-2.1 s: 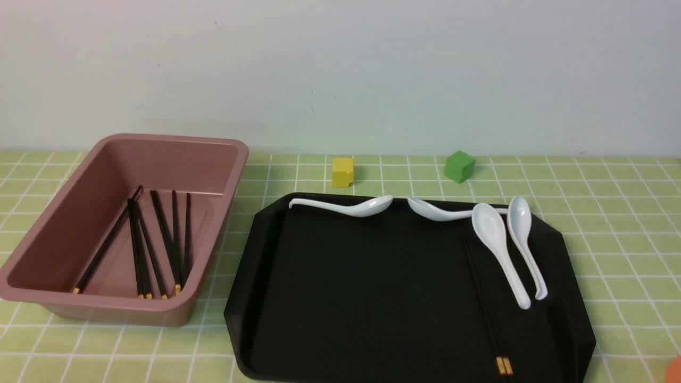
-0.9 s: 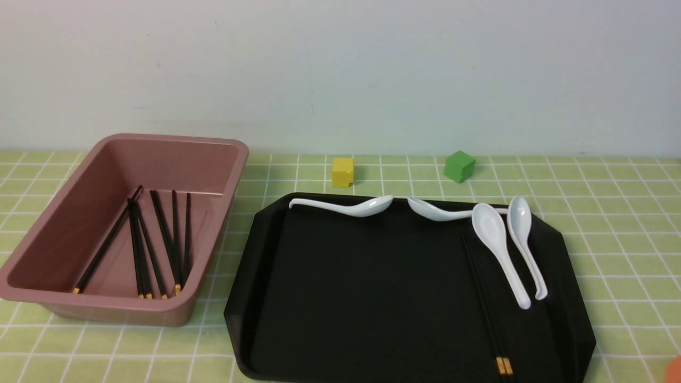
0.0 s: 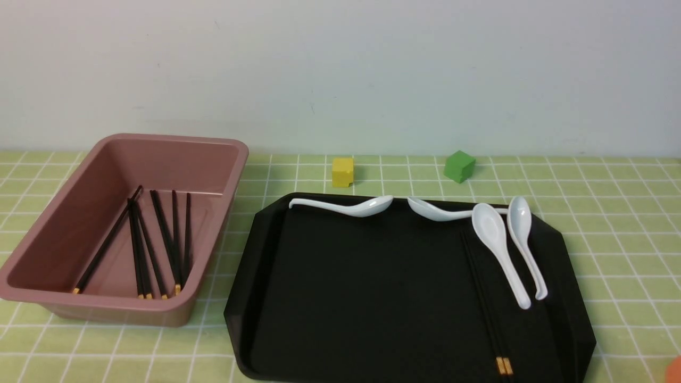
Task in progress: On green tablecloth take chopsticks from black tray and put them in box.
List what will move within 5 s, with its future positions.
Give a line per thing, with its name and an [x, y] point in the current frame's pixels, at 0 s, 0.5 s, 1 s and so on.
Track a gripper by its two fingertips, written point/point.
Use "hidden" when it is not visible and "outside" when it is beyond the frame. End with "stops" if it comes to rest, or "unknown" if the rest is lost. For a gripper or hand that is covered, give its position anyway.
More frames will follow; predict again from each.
black chopsticks with gold ends: [486, 305] [486, 305] [486, 305] [486, 305] [486, 305] [486, 305] [384, 206] [213, 124] [154, 179] [164, 245] [163, 244]
robot's right gripper: outside outside outside [540, 377]/[567, 373] [487, 344]/[518, 339] [491, 349]/[504, 347] [445, 273]/[459, 274] [178, 207]/[191, 206] [164, 190]/[177, 190] [167, 226]/[181, 222] [394, 123]/[394, 123]

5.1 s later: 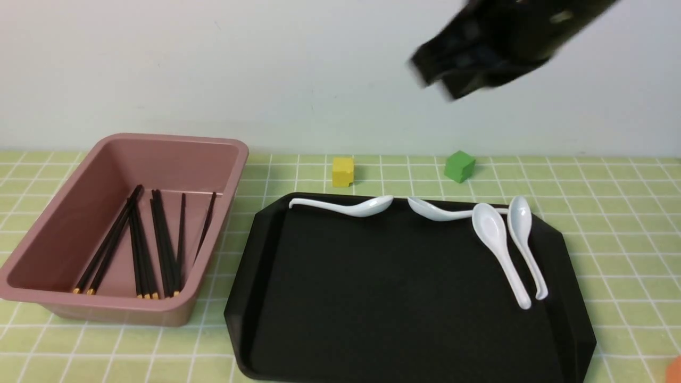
robot's right gripper: [455, 80]/[455, 80] [629, 218]/[630, 217] [549, 327]/[550, 326] [551, 338]/[554, 336] [557, 334]/[561, 331] outside outside outside stops

